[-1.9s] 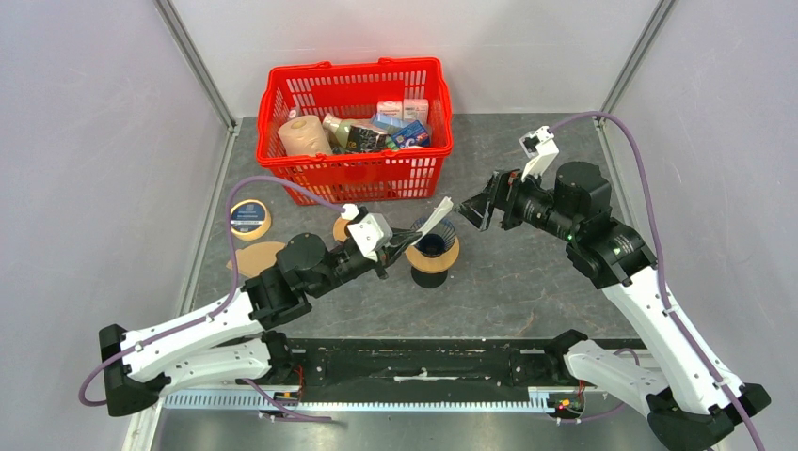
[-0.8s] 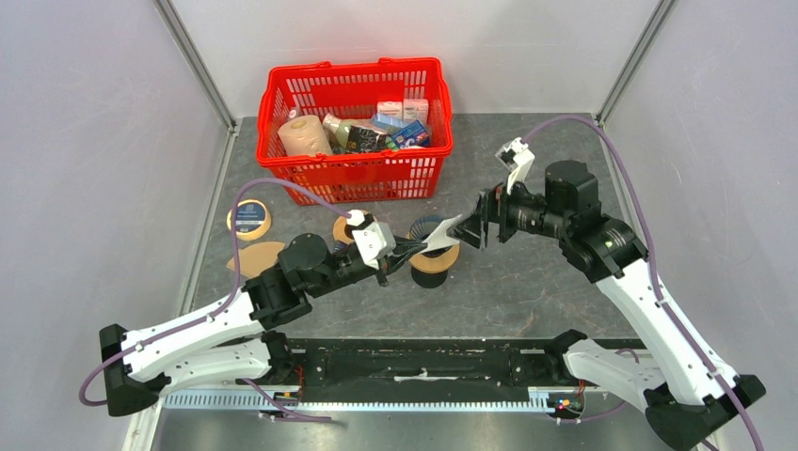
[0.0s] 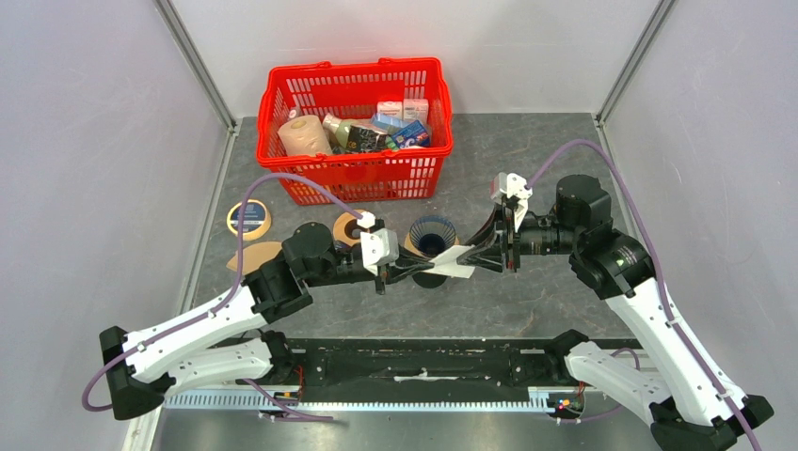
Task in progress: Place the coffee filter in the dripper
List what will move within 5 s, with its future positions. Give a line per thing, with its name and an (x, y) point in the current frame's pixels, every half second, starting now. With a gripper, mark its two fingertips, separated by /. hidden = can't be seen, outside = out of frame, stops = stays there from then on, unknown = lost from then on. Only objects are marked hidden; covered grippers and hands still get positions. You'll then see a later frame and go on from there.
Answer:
white paper coffee filter: (450, 262) (450, 261) (448, 247) (434, 232) (429, 232) stops
robot's left gripper: (434, 263)/(434, 263) (438, 245)/(446, 279) (443, 246)/(443, 246) (421, 225)/(421, 225) (423, 231)/(423, 231) (421, 235)/(421, 235) (421, 236)/(421, 236) stops
robot's right gripper: (457, 259)/(458, 250) (455, 254)/(455, 254) (450, 242)/(450, 242) (460, 208)/(488, 184) (460, 220)/(484, 191) (452, 223)/(472, 190) (448, 222)/(467, 190) (445, 220)/(464, 191) (446, 217)/(466, 189) (444, 221)/(463, 194) (447, 216)/(470, 191)

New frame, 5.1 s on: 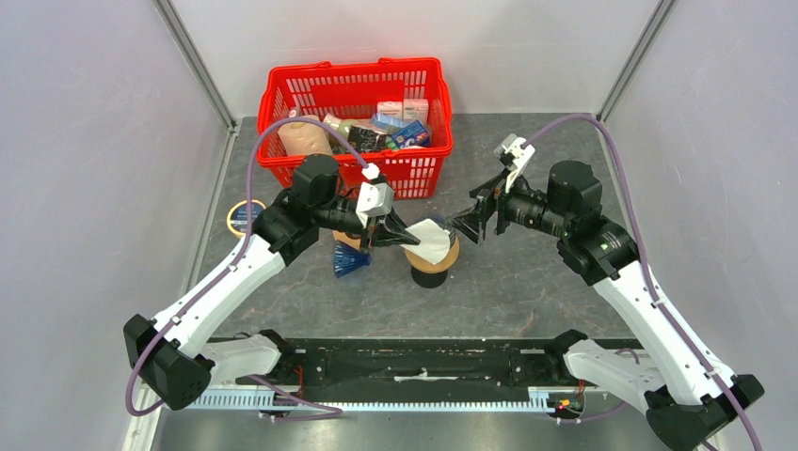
robot's right gripper: (447, 219)/(469, 193) (450, 235)/(465, 203) (449, 226)/(460, 205) (447, 229)/(451, 218) (445, 235)/(449, 221) (446, 231)/(453, 212) (445, 234)/(452, 212) (444, 237)/(450, 215) (448, 238)/(455, 216) (459, 216)/(476, 196) (454, 220)/(469, 201)

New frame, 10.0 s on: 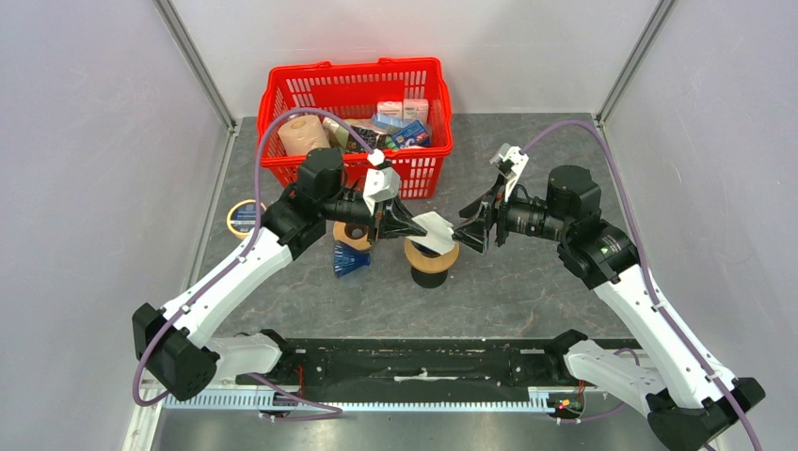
white paper coffee filter: (433, 232) (433, 232) (433, 233) (433, 227) (437, 210) (460, 185) (468, 181) (469, 180) (467, 179) (464, 179) (454, 194)
robot's left gripper: (427, 232)/(427, 232) (427, 234)/(427, 234) (426, 237)/(426, 237) (426, 234)/(426, 235) (405, 175)/(424, 201) (426, 177)/(456, 196) (438, 173)/(469, 192) (436, 173)/(467, 190) (431, 171)/(461, 185) (432, 173)/(458, 184) (438, 174)/(452, 181)
robot's right gripper: (446, 232)/(459, 212) (434, 228)/(443, 210) (430, 232)/(433, 220) (429, 224)/(429, 224) (451, 183)/(451, 183) (468, 175)/(468, 175) (470, 176)/(470, 176) (471, 175)/(471, 175) (466, 178)/(466, 178) (465, 180)/(465, 180) (461, 186)/(461, 186)

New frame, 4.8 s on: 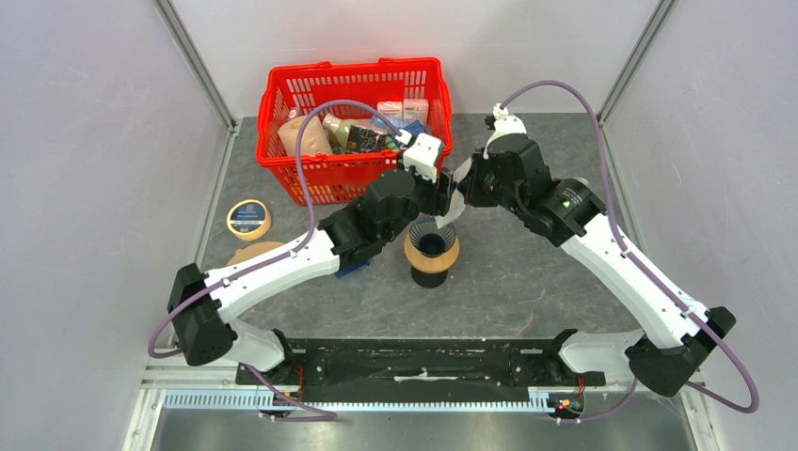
white paper coffee filter: (455, 194) (453, 194) (456, 198) (455, 206) (449, 215) (450, 220) (445, 215) (438, 220) (431, 228) stops
robot's left gripper: (433, 173)/(456, 183) (443, 177)/(443, 177) (443, 180)/(443, 180) (440, 193)/(440, 193) (439, 205)/(439, 205) (432, 202)/(440, 213) (421, 190)/(446, 213) (377, 173)/(409, 189) (320, 173)/(355, 167) (319, 185)/(353, 179) (320, 190)/(354, 185)
robot's right gripper: (461, 185)/(461, 185) (464, 188)/(464, 188) (475, 191)/(475, 191) (472, 201)/(472, 201) (469, 214)/(469, 214) (468, 214)/(468, 214) (460, 209)/(460, 209) (455, 214)/(455, 214) (446, 224)/(446, 224) (446, 228)/(446, 228) (445, 231)/(445, 231)

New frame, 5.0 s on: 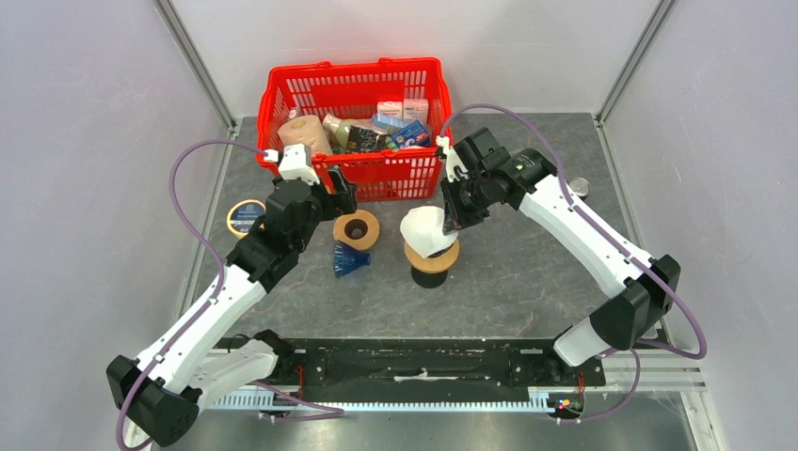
robot's right gripper: (445, 231)/(445, 231) (443, 232)/(448, 230) (451, 224)/(464, 220) (438, 221)/(444, 219) (426, 237)/(430, 235) (432, 243)/(435, 241) (428, 245)/(432, 243) stops

